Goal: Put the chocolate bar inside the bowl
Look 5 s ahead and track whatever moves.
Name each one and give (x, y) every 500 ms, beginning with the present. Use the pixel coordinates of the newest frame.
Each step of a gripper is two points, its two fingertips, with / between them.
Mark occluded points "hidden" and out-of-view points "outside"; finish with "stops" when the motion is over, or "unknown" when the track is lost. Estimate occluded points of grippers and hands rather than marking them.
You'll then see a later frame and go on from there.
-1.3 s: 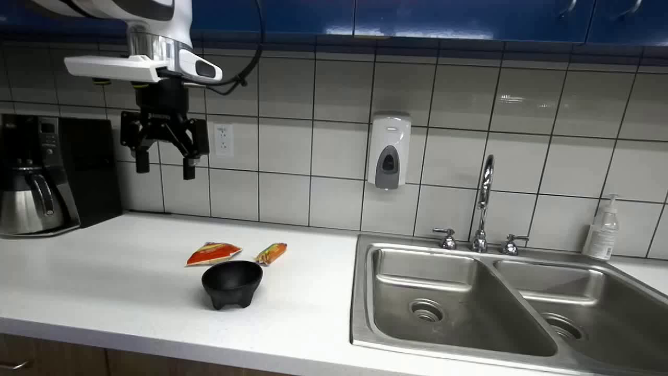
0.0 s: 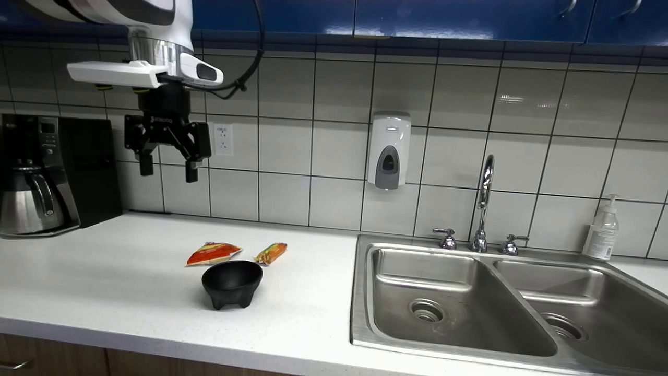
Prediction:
gripper: (192, 181)/(149, 176) (219, 189)/(183, 184) (240, 209)/(207, 203) (257, 216)/(226, 211) (268, 218)/(240, 214) (273, 226)/(246, 222) (279, 236)/(253, 232) (277, 244)/(251, 240) (280, 248)/(255, 245) (283, 253)/(259, 249) (279, 256)/(267, 255)

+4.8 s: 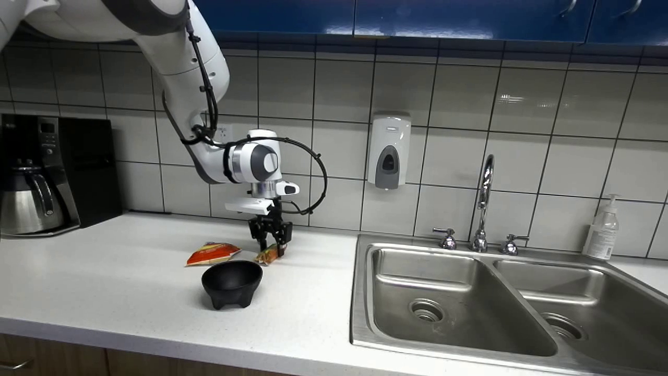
orange wrapped chocolate bar: (271, 253) (272, 253) (272, 243) (268, 234) (261, 233) (253, 236) (247, 245) (241, 255) (238, 264) (240, 270) (241, 273)
gripper: (281, 256)/(264, 253) (279, 256)/(268, 254) (279, 246)/(268, 245) (276, 236)/(265, 234) (268, 236)/(256, 233) (261, 237)/(249, 234) (254, 249)/(242, 245) (249, 259)/(236, 255) (248, 265)/(232, 261) (255, 261)/(225, 254) (253, 245)/(222, 238)

